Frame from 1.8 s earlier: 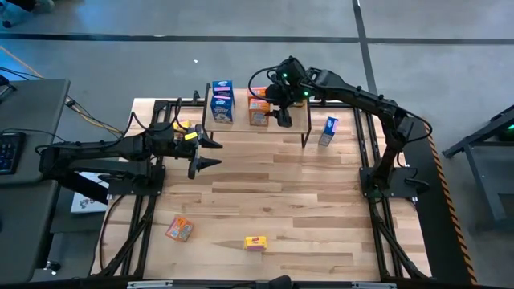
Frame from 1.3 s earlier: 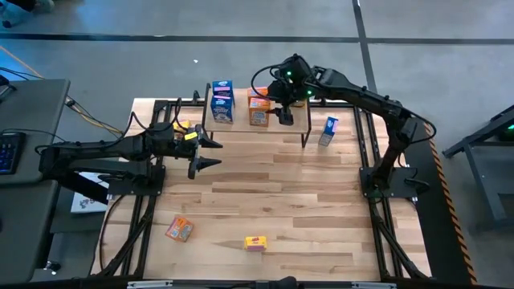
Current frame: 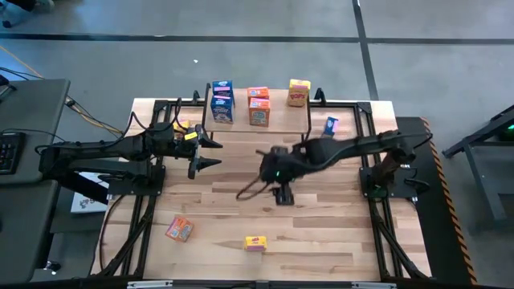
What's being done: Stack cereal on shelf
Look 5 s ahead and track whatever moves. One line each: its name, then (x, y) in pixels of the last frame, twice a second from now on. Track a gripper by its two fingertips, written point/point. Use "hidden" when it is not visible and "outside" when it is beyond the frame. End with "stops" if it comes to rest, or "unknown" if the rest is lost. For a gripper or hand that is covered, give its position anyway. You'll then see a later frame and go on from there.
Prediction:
yellow cereal box: (255, 244) (255, 244) (255, 244) (255, 244) (255, 244) (255, 244) (254, 240) (254, 237) hidden hidden (284, 118)
robot's right gripper: (269, 190)/(268, 175) (263, 229)/(260, 213) (258, 244)/(255, 228) (256, 251)/(254, 234) (255, 252)/(253, 236) (256, 248)/(255, 233) (256, 246)/(255, 236) (257, 231)/(255, 221) (261, 196)/(259, 186) (272, 154)/(271, 144) (286, 121)/(286, 113)

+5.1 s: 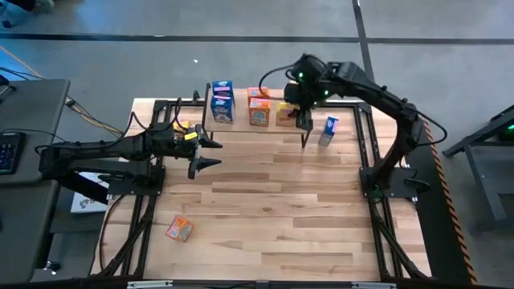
yellow cereal box: (287, 114) (294, 109) (296, 107) stops
robot's right gripper: (289, 116)/(289, 108) (296, 110)/(296, 103) (299, 110)/(299, 102) (298, 108)/(299, 100) (298, 107)/(299, 97) (299, 105)/(300, 94) (298, 100)/(300, 89) (296, 115)/(298, 104) (299, 138)/(302, 128) (301, 151)/(304, 141) (300, 162)/(302, 152)

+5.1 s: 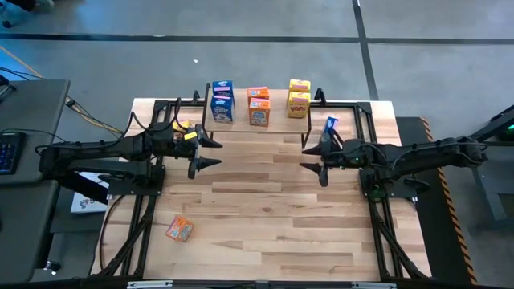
robot's left gripper: (223, 147)/(222, 161) (223, 143)/(222, 157) (223, 139)/(221, 154) (222, 132)/(221, 147) (220, 131)/(220, 147) (209, 134)/(211, 149) (190, 126)/(195, 142) (184, 120)/(190, 135) (180, 117)/(186, 131) stops

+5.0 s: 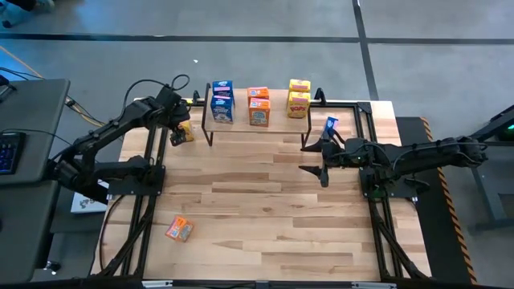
yellow cereal box: (183, 132) (183, 132) (183, 132) (182, 132) (182, 133) (182, 134) (182, 140) (193, 153) (211, 160) (234, 169) (243, 166)
robot's left gripper: (179, 119)/(184, 132) (179, 119)/(184, 132) (175, 122)/(179, 133) (175, 121)/(179, 132) (175, 123)/(178, 130) (172, 126)/(176, 133) (172, 131)/(176, 138) (182, 144)/(186, 151) (199, 151)/(201, 158) (224, 159)/(224, 167) (233, 156)/(233, 165)
robot's right gripper: (299, 166)/(300, 151) (299, 166)/(300, 151) (299, 166)/(300, 151) (299, 166)/(300, 151) (299, 166)/(300, 151) (299, 166)/(300, 151) (299, 166)/(300, 151) (299, 166)/(300, 151) (298, 166)/(300, 150) (297, 158)/(299, 141) (287, 154)/(289, 137)

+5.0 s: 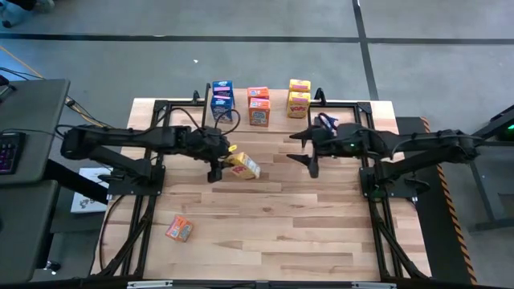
yellow cereal box: (243, 166) (250, 166) (256, 160) (259, 158) (261, 159) (261, 159) (261, 159) (263, 158) (269, 154) (281, 144) (297, 133)
robot's left gripper: (233, 156)/(233, 165) (241, 155)/(241, 164) (248, 153)/(248, 162) (252, 150)/(253, 160) (254, 154)/(254, 163) (254, 153)/(255, 163) (256, 149)/(256, 161) (256, 153)/(256, 168) (250, 144)/(251, 160) stops
robot's right gripper: (287, 154)/(289, 137) (271, 160)/(274, 144) (261, 165)/(263, 149) (260, 164)/(263, 147) (261, 163)/(262, 152) (261, 162)/(262, 153) (261, 162)/(262, 153) (261, 163)/(262, 154) (267, 161)/(268, 151) (289, 143)/(291, 133) (304, 135)/(306, 125)

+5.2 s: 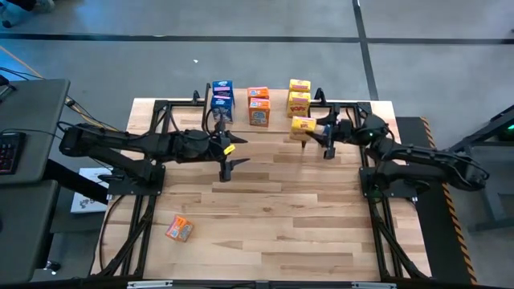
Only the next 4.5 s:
yellow cereal box: (303, 128) (300, 124) (298, 120) (296, 119) stops
robot's left gripper: (248, 141)/(250, 157) (243, 121)/(248, 135) (241, 116)/(247, 130) stops
robot's right gripper: (306, 131)/(307, 121) (303, 126)/(304, 117) (301, 122)/(302, 113) (299, 121)/(300, 112) (299, 117)/(301, 109) (299, 118)/(301, 109) (299, 118)/(301, 109) (299, 118)/(301, 107) (301, 119)/(303, 107) (307, 121)/(310, 109)

